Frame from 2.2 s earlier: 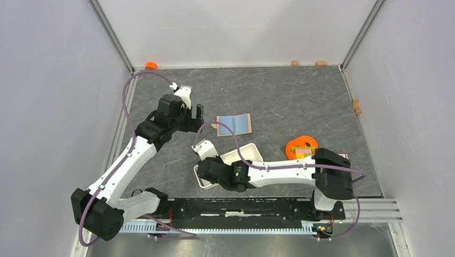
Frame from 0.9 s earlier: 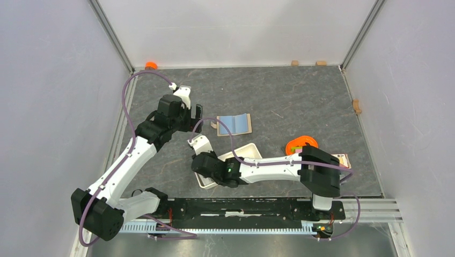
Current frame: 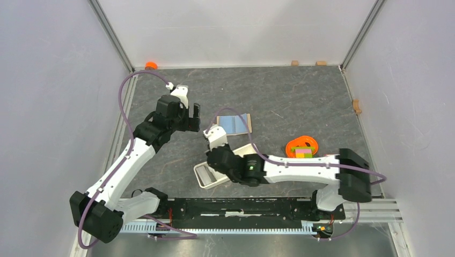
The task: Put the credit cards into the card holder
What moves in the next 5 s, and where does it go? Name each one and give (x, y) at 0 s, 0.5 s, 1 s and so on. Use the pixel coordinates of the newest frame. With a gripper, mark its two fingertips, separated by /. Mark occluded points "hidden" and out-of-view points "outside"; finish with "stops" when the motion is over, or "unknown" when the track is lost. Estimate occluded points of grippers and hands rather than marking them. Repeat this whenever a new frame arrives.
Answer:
black credit card: hidden (252, 141) (244, 147) (242, 151) (239, 142) (239, 138) (241, 116) (240, 118) (239, 122) (238, 123) (236, 126)
robot's left gripper: (178, 118)/(198, 120) (195, 121)/(211, 128) (226, 141)/(234, 153) (240, 158)/(240, 158) (241, 148)/(241, 148) (243, 146)/(243, 146) (214, 121)/(226, 121) (213, 127)/(225, 125) (213, 130)/(222, 129) stops
robot's right gripper: (213, 152)/(213, 152) (247, 129)/(247, 129) (240, 136)/(240, 136) (236, 141)/(236, 141) (245, 136)/(247, 127) (241, 137)/(241, 137) (241, 114)/(241, 114) (241, 115)/(241, 115) (240, 118)/(240, 118) (239, 120)/(239, 120) (238, 125)/(238, 125)

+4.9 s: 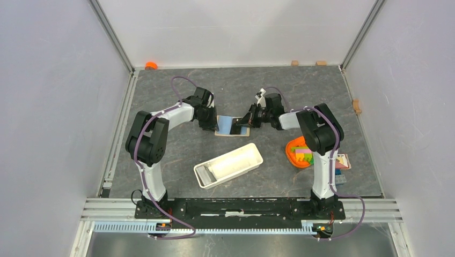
blue and tan card holder: (232, 126) (232, 126) (232, 126) (232, 126) (232, 126) (232, 126) (232, 126) (232, 126) (234, 126) (241, 125) (244, 125)
robot's right gripper: (238, 124)/(238, 124) (238, 124)/(238, 124) (238, 121)/(238, 121) (239, 120)/(239, 120) (239, 120)/(239, 120) (237, 121)/(237, 121) (237, 124)/(237, 124) (231, 123)/(231, 123) (229, 122)/(233, 122) (236, 121)/(245, 120) (240, 120)/(250, 118)

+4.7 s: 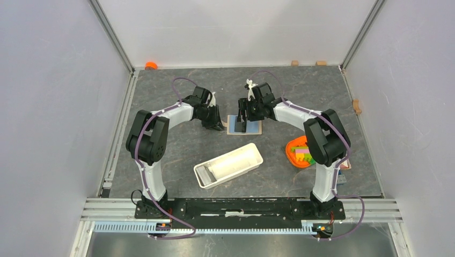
robot's left gripper: (221, 129)/(224, 129) (225, 129)/(229, 128) (227, 131)/(229, 131) (227, 131)/(229, 131) (207, 113)/(221, 111) (177, 114)/(196, 112) (175, 116)/(194, 114) (174, 115)/(193, 113) (174, 115)/(193, 113) (174, 116)/(193, 113) (167, 114)/(187, 111)
robot's right gripper: (238, 120)/(249, 119) (241, 123)/(250, 122) (240, 125)/(245, 125) (236, 123)/(240, 123) (235, 116)/(248, 112) (214, 163)/(227, 152) (199, 177)/(211, 165) (197, 184)/(208, 173) (199, 183)/(207, 175) (196, 187)/(207, 175) (195, 191)/(209, 177)

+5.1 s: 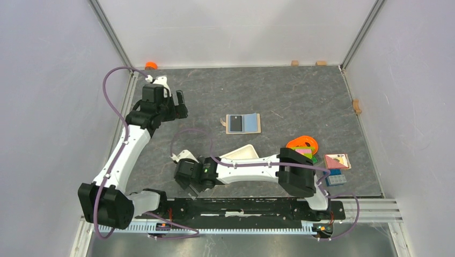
robot's right gripper: (194, 191)/(208, 177) (191, 192)/(204, 177) (191, 191)/(204, 178) (196, 188)/(204, 179) (198, 184)/(204, 179) (198, 183)/(209, 174) (197, 170)/(203, 165) (195, 169)/(199, 165) (199, 167)/(201, 165) (202, 166)/(204, 165) (205, 171)/(209, 168)

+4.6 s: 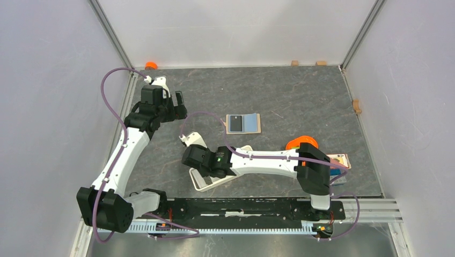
robot's right gripper: (203, 166)/(205, 165) (204, 172)/(209, 168) (194, 175)/(207, 165) (186, 185)/(201, 171) (186, 185)/(198, 172) (189, 177)/(194, 173) (193, 176)/(199, 170) (191, 171)/(199, 164) (195, 168)/(198, 165) (198, 167)/(200, 165) (209, 164)/(209, 164)

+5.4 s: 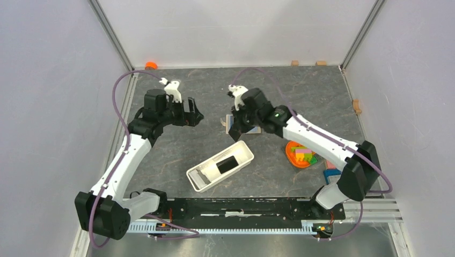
black credit card: (235, 132) (231, 145) (232, 144) (236, 134) (241, 121) stops
robot's left gripper: (186, 115)/(203, 116) (225, 135)/(232, 144) (231, 144)/(231, 144) (236, 130)/(236, 130) (242, 121)/(242, 121) stops
robot's right gripper: (233, 127)/(233, 127) (229, 138)/(229, 138) (230, 137)/(230, 137) (251, 113)/(259, 110) (255, 121)/(261, 120) (254, 124)/(257, 124) stops

